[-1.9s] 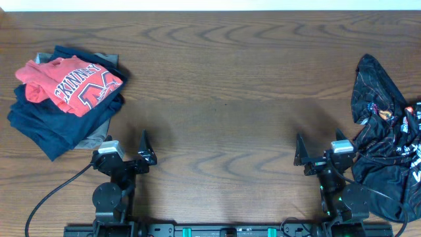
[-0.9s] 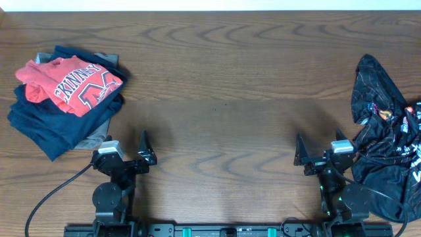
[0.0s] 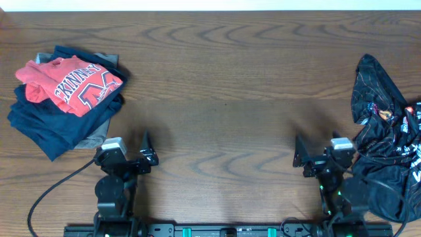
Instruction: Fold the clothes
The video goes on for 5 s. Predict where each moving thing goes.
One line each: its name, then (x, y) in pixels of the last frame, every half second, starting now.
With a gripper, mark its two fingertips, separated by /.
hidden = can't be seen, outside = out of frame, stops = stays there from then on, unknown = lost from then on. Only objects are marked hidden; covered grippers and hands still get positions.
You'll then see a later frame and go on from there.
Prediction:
black printed cycling shirt: (392, 144) (392, 144) (392, 144) (391, 145) (359, 136) (314, 124) (310, 124) (310, 124) (296, 119) (228, 96) (222, 94)
robot's left gripper: (116, 139)/(147, 134) (116, 152)/(148, 142) (116, 152)/(149, 141) (116, 151)/(149, 141) (115, 138)/(148, 128) (116, 124)/(148, 114) (149, 136)/(177, 128) (196, 147)/(223, 142) (180, 110)/(180, 109) (121, 62)/(150, 52) (179, 125)/(208, 117)
robot's right gripper: (297, 139)/(330, 136) (307, 143)/(342, 148) (342, 157)/(369, 175) (366, 179)/(370, 183) (297, 147)/(297, 147) (219, 125)/(225, 122) (274, 122)/(305, 123) (308, 129)/(341, 136) stops

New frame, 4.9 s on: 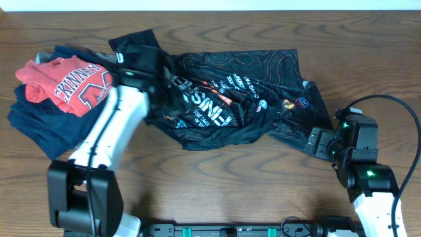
black printed cycling shirt: (222, 94) (222, 94) (222, 95) (222, 96) (218, 103) (217, 106) (216, 109) stops
robot's left gripper: (167, 118)/(195, 109) (221, 138)/(248, 125) (224, 146)/(243, 124) (224, 149)/(225, 148) (171, 163)/(172, 163) (144, 156)/(144, 155) (143, 156)/(144, 155) (143, 156)/(144, 155) (144, 156)/(144, 156) (144, 180)/(161, 168) (153, 180)/(171, 166)
robot's right gripper: (309, 132)/(342, 139) (309, 133)/(342, 141) (309, 134)/(342, 141) (309, 135)/(342, 143) (305, 144)/(336, 152) (310, 149)/(337, 166) (318, 153)/(337, 168) (328, 152)/(342, 165) (336, 155)/(343, 163) (342, 158)/(342, 158) (343, 159)/(343, 159)

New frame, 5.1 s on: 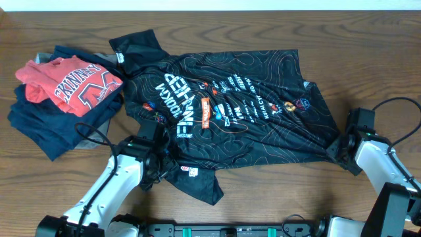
black printed cycling shirt: (218, 111) (218, 105) (217, 99) (217, 93) (240, 117) (249, 87) (276, 3) (266, 50) (262, 98) (259, 105) (256, 94)
robot's left gripper: (153, 180)/(171, 166) (163, 175)/(164, 175) (159, 129)/(160, 128) (112, 84)/(113, 84) (105, 67)/(106, 66) outside outside (176, 76)/(177, 76) (178, 156)/(179, 156) (175, 160)/(176, 160) (173, 113)/(174, 112)
robot's right gripper: (343, 160)/(343, 160) (343, 161)/(343, 161) (351, 133)/(351, 133) (406, 107)/(406, 107) outside (402, 33)/(402, 33) outside (417, 97)/(417, 97) (386, 160)/(386, 160) (386, 156)/(386, 156) (382, 124)/(382, 124)

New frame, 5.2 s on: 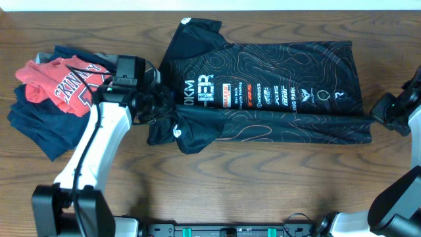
black printed cycling shirt: (255, 91) (255, 89) (255, 89) (255, 89) (255, 89) (255, 89) (255, 89) (255, 89) (255, 89) (252, 95) (248, 104)
robot's left gripper: (174, 107)/(175, 106) (177, 91)/(179, 90) (172, 119)/(187, 113) (176, 132)/(193, 128) (175, 132)/(188, 129) (183, 134)/(183, 134) (162, 84)/(170, 81) (151, 125)/(169, 118) (146, 130)/(166, 123) (156, 130)/(157, 129) (152, 163)/(153, 162)
robot's right gripper: (381, 117)/(381, 117) (364, 105)/(368, 107) (353, 119)/(362, 125) (348, 135)/(355, 139) (349, 136)/(355, 140) (349, 136)/(355, 140) (349, 136)/(355, 140) (349, 138)/(359, 145) (360, 143)/(372, 152) (364, 151)/(364, 151) (376, 170)/(376, 170)

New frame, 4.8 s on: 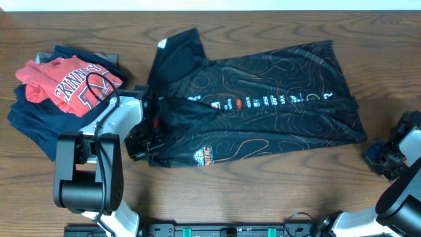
black printed cycling shirt: (249, 104) (247, 105) (247, 105) (253, 120) (256, 130) stops
robot's left gripper: (152, 161)/(153, 161) (153, 159)/(153, 159) (153, 159)/(154, 159) (151, 168)/(152, 168) (140, 161)/(158, 156) (144, 91)/(164, 86) (159, 72)/(179, 70) (179, 76)/(193, 76) (188, 81)/(188, 81) (183, 88)/(184, 88) (183, 89)/(184, 89)
robot's right gripper: (376, 171)/(376, 171) (364, 140)/(374, 151) (355, 135)/(360, 139) (372, 168)/(372, 168) (384, 156)/(390, 165) (364, 131)/(375, 141) (339, 130)/(353, 138) (338, 130)/(352, 138) (341, 133)/(349, 138) (346, 84)/(362, 90) (335, 64)/(351, 70)

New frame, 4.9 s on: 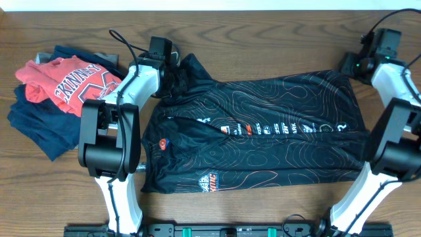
black printed cycling shirt: (255, 132) (255, 132) (255, 134) (255, 149) (255, 161) (254, 162) (254, 162) (254, 162) (255, 161) (270, 159) (279, 154)
robot's left gripper: (183, 89)/(184, 89) (183, 89)/(184, 89) (181, 85)/(182, 85) (174, 118)/(174, 118) (169, 154)/(170, 154) (159, 171)/(172, 168) (163, 156)/(176, 153) (165, 136)/(184, 131) (166, 133)/(185, 128) (174, 140)/(195, 137) (184, 160)/(200, 158)
robot's right gripper: (339, 64)/(354, 70) (340, 70)/(342, 70) (351, 79)/(351, 79) (381, 114)/(381, 114) (378, 145)/(378, 145) (375, 151)/(384, 156) (358, 145)/(380, 156) (358, 148)/(370, 154) (362, 142)/(362, 143) (382, 142)/(383, 143) (385, 145)/(385, 145)

